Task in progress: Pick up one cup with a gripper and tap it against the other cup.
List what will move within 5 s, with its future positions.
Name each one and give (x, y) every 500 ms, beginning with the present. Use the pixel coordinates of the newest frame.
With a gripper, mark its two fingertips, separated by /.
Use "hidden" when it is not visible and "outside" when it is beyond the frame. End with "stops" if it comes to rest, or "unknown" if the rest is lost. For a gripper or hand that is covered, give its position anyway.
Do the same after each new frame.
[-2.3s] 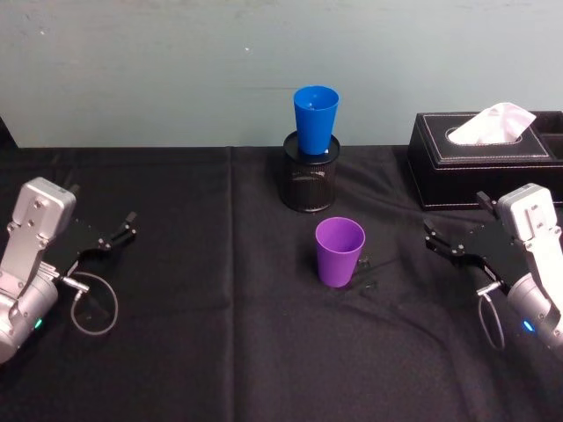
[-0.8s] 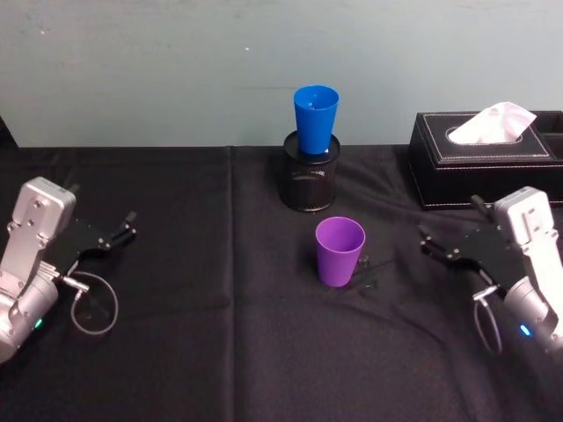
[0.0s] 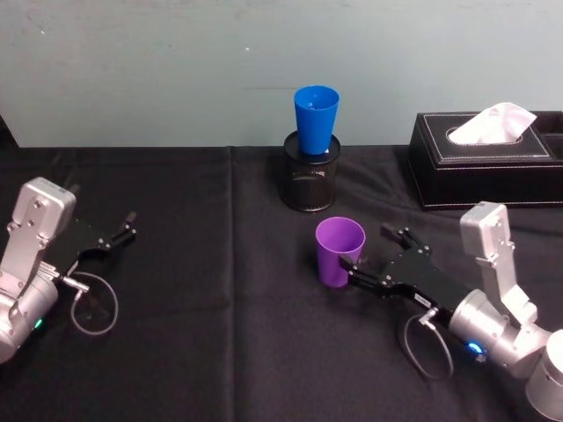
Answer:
purple plastic cup: (339, 251) (339, 251) (339, 251) (338, 251) (336, 233) (334, 201) (335, 192) stops
robot's right gripper: (343, 259)/(382, 229) (317, 255)/(356, 226) (311, 252)/(350, 223) (313, 250)/(348, 224) (312, 234)/(342, 213) (311, 186)/(341, 164) stops

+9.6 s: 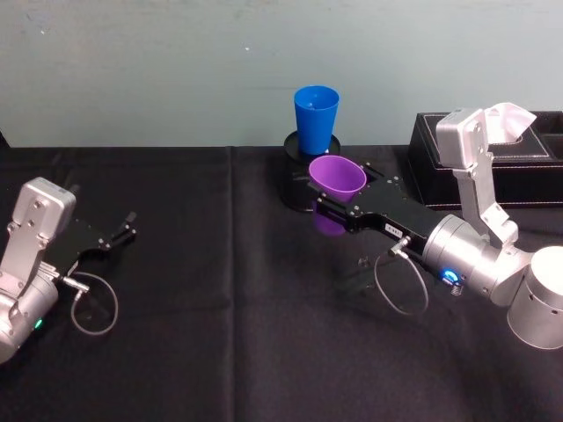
purple plastic cup: (335, 194) (335, 194) (335, 194) (335, 194) (335, 194) (335, 194) (335, 194) (335, 194) (335, 194) (338, 194) (341, 180)
robot's right gripper: (311, 188)/(341, 166) (311, 188)/(341, 166) (311, 188)/(341, 166) (311, 188)/(341, 166) (311, 188)/(341, 166) (311, 188)/(341, 166) (311, 188)/(341, 166) (311, 188)/(341, 166) (311, 188)/(341, 166) (311, 191)/(341, 169) (324, 169)/(358, 153)

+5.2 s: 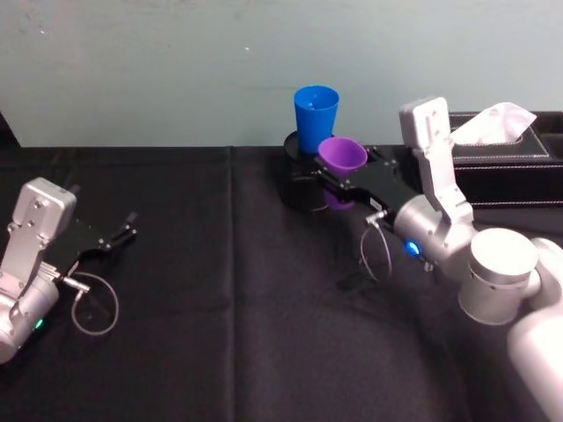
purple plastic cup: (341, 171) (335, 154) (334, 147) stops
robot's right gripper: (319, 162)/(352, 147) (312, 140)/(345, 128) (311, 133)/(344, 121) stops

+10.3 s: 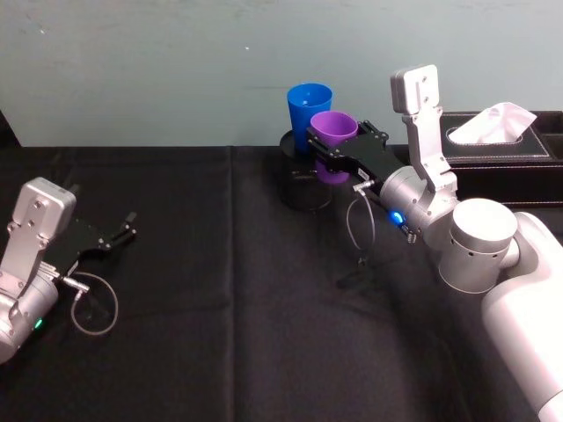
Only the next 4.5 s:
purple plastic cup: (333, 147) (333, 147) (333, 147) (335, 174) (335, 232) (330, 258) (328, 262) stops
robot's right gripper: (311, 133)/(344, 121) (311, 133)/(344, 121) (311, 133)/(344, 121) (310, 164)/(345, 148) (312, 233)/(347, 214) (305, 251)/(339, 233) (302, 241)/(351, 217) (384, 202)/(439, 186) (404, 207)/(459, 193) (405, 207)/(459, 193)

